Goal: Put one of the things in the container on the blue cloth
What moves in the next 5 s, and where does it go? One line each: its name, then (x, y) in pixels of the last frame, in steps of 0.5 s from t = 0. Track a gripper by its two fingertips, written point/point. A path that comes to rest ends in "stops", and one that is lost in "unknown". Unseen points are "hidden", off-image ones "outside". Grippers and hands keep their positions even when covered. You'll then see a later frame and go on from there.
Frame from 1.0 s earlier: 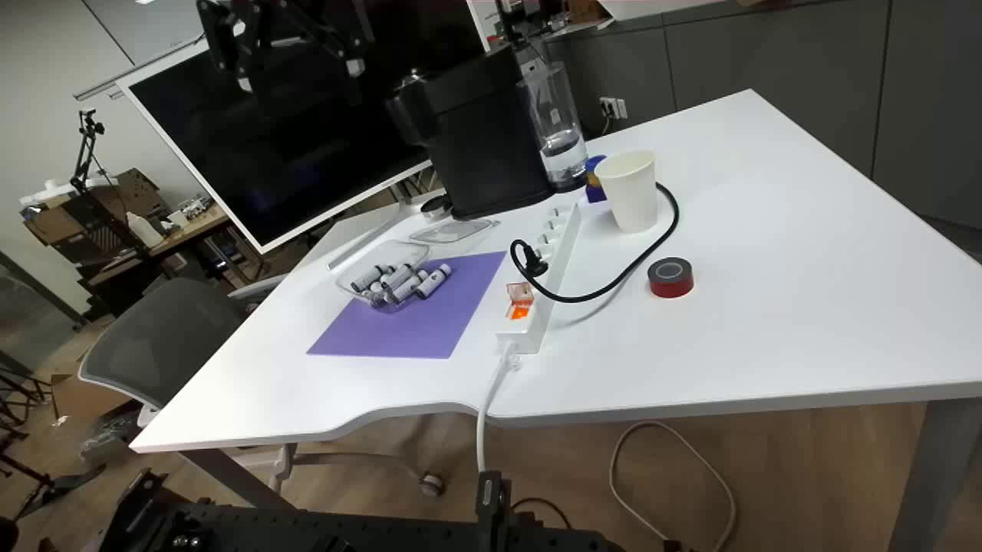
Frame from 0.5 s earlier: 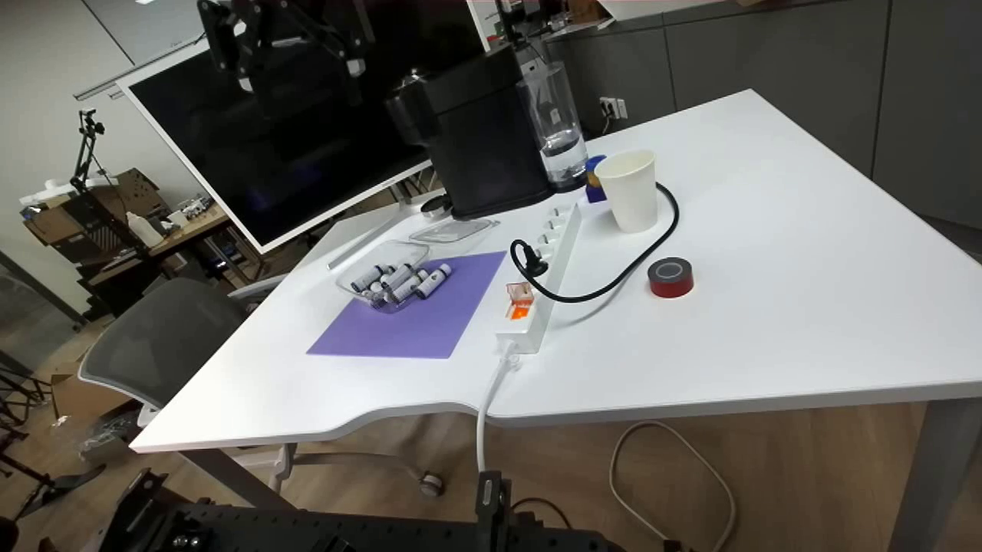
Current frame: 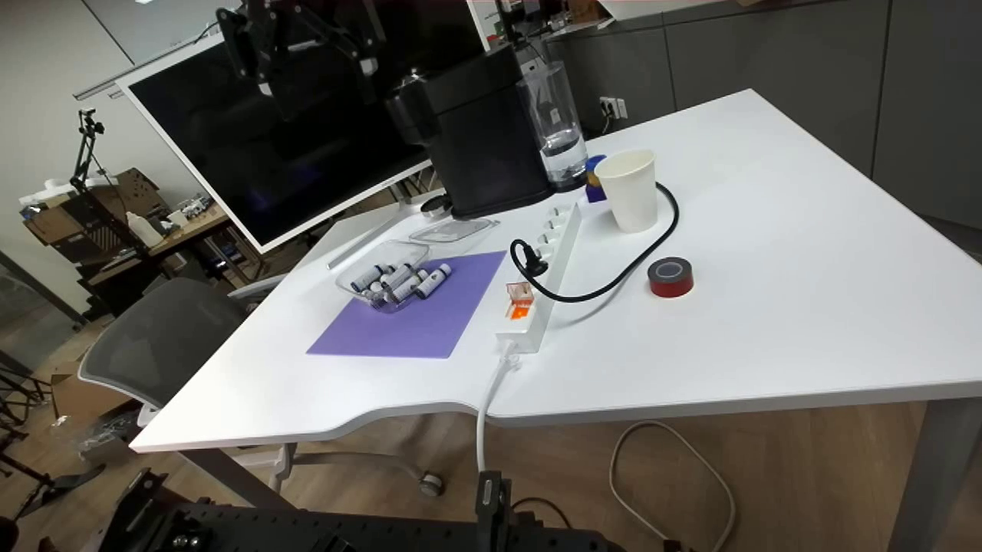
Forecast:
small white bottle with black cap: (396, 278) (396, 278) (396, 278) (396, 278) (396, 278) (396, 278) (396, 278) (396, 278) (393, 267) (390, 254) (412, 252)
gripper: (372, 102)/(299, 119) (409, 166)/(356, 185) (406, 224)/(368, 235) (408, 229)/(368, 240) (408, 251)/(367, 265) (413, 260)/(371, 276) (414, 262)/(373, 279) (416, 269)/(380, 283) (408, 271)/(392, 277) (402, 248)/(390, 253) (418, 231)/(405, 236)

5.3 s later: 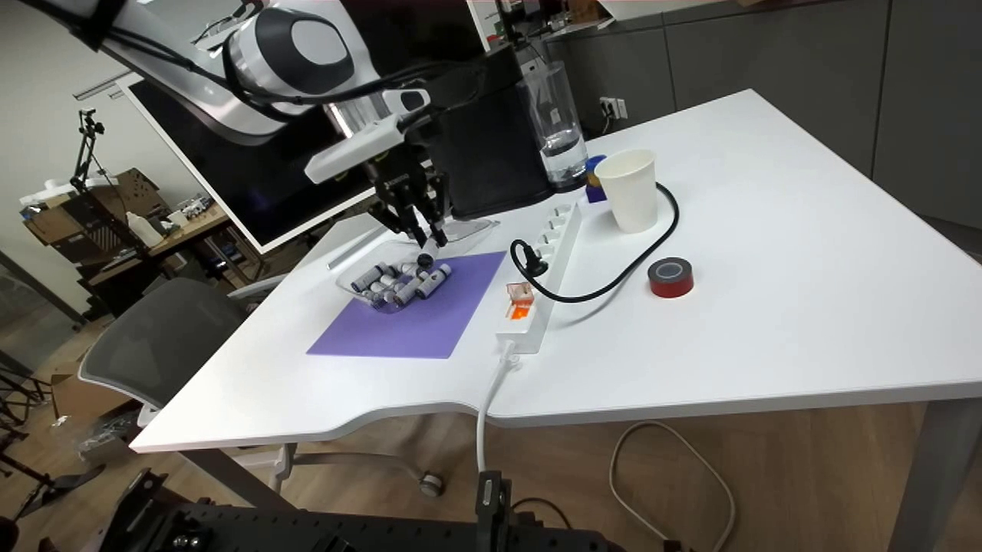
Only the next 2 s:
small white bottle with black cap: (428, 251) (452, 281) (456, 301) stops
gripper: (446, 245)/(432, 250) (471, 274)/(457, 280) (468, 293)/(452, 302) (469, 270)/(431, 290) (443, 231)/(398, 256)

